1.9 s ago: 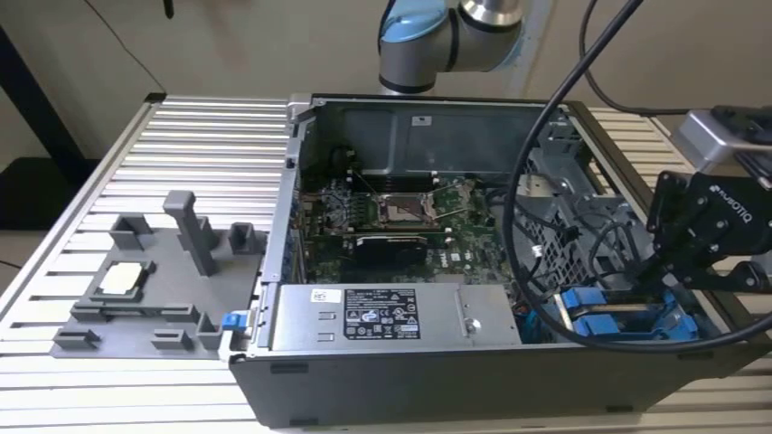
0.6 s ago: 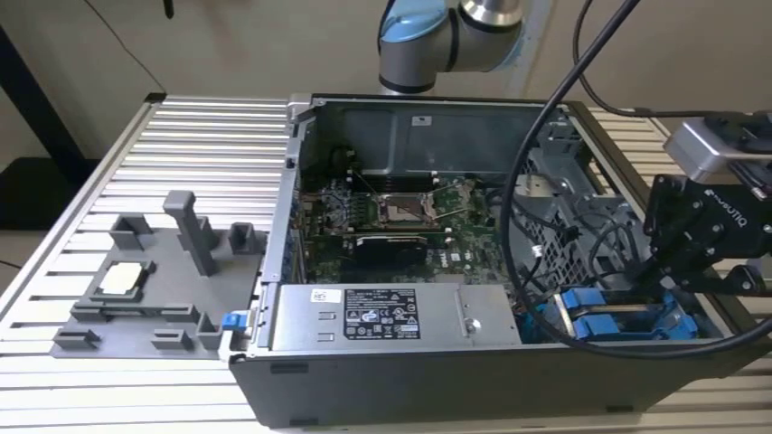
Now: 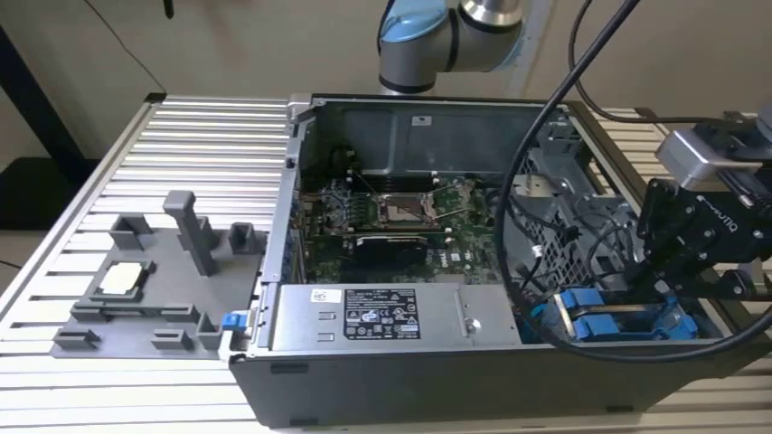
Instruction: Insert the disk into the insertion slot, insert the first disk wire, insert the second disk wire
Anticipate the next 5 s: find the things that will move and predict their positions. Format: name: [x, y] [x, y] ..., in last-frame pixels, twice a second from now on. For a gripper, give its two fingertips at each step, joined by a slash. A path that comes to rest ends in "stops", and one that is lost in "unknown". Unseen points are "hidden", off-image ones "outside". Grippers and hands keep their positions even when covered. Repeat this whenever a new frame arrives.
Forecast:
gripper: [636, 284]/[642, 292] [635, 276]/[648, 297] [646, 263]/[660, 284] [659, 249]/[674, 269] [673, 233]/[690, 254] [678, 227]/[695, 248] [678, 226]/[695, 248] [671, 218]/[687, 239] [658, 208]/[673, 228] [647, 202]/[661, 221] [631, 203]/[644, 222]

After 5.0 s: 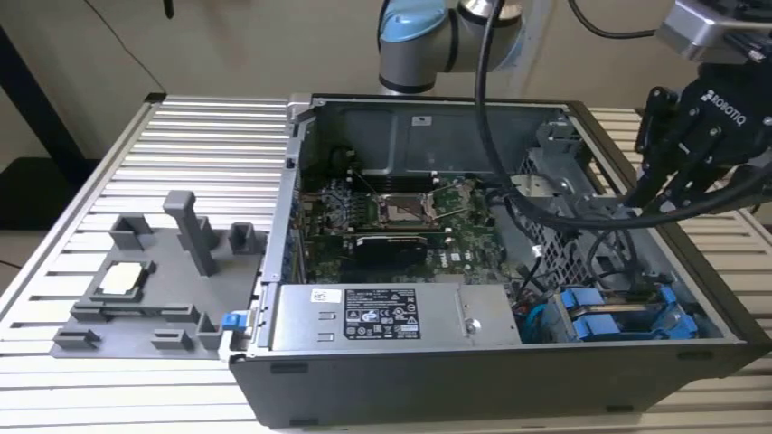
gripper: [631, 203]/[644, 222] [612, 205]/[625, 224] [593, 207]/[604, 225] [574, 209]/[584, 227] [557, 211]/[567, 229] [554, 211]/[564, 229] [563, 212]/[573, 230] [572, 214]/[582, 231] [569, 211]/[580, 227] stops

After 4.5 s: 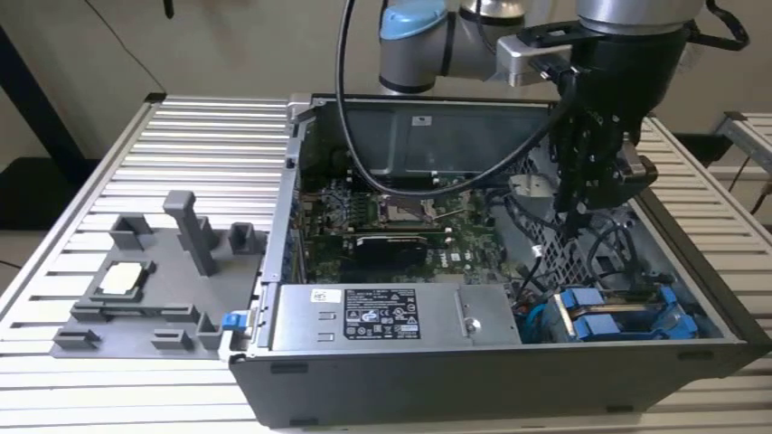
gripper: [565, 209]/[576, 224] [565, 211]/[575, 226] [565, 215]/[576, 230] [563, 220]/[573, 235] [562, 221]/[573, 236] [560, 222]/[571, 237] [560, 223]/[570, 238] [562, 228]/[568, 235] [565, 233]/[569, 238] [567, 236]/[570, 240] [571, 240]/[574, 245]

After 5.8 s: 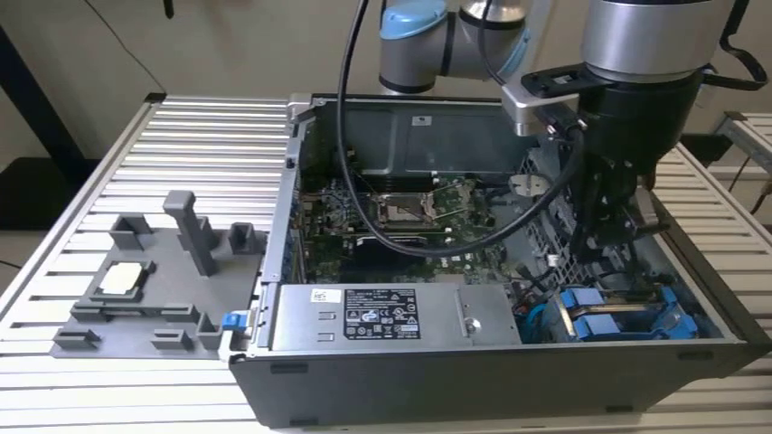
black disk data cable: [558, 225] [565, 228] [570, 231] [572, 231] [574, 232] stops
gripper: [584, 250]/[587, 255] [591, 256]/[595, 261] [599, 263]/[603, 268] [606, 269]/[610, 275] [609, 272]/[613, 278] [604, 266]/[608, 271] [601, 259]/[604, 264] [603, 259]/[606, 265] [607, 260]/[611, 265] [613, 259]/[617, 265] [617, 261]/[621, 266]

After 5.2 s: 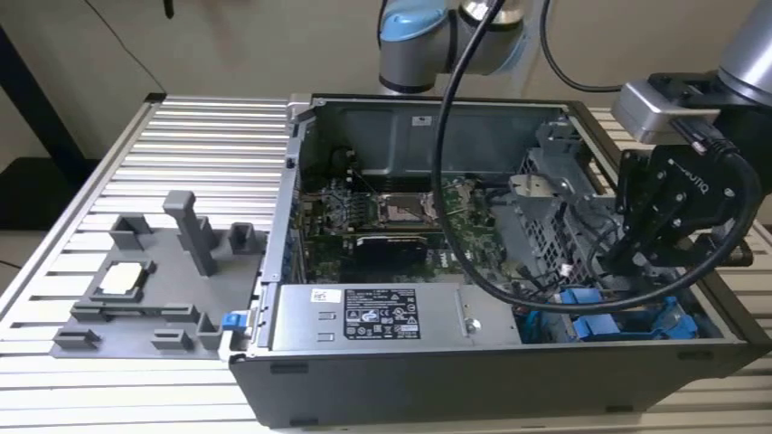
gripper: [619, 262]/[622, 268] [622, 268]/[626, 274] [623, 271]/[627, 277] [622, 270]/[625, 276] [621, 269]/[624, 275] [622, 270]/[625, 275] [624, 272]/[627, 278] [626, 275]/[629, 281] stops

